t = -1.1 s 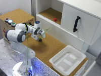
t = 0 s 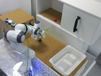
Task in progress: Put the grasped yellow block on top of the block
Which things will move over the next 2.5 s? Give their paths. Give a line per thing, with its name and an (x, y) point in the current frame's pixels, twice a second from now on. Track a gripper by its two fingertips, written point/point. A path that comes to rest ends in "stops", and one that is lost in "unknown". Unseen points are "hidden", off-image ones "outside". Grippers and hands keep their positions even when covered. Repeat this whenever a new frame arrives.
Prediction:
gripper: (42, 38)/(39, 36) (42, 35)/(38, 32) (42, 27)/(37, 24) (44, 22)/(40, 19) (45, 21)/(41, 18) (47, 20)/(43, 17)

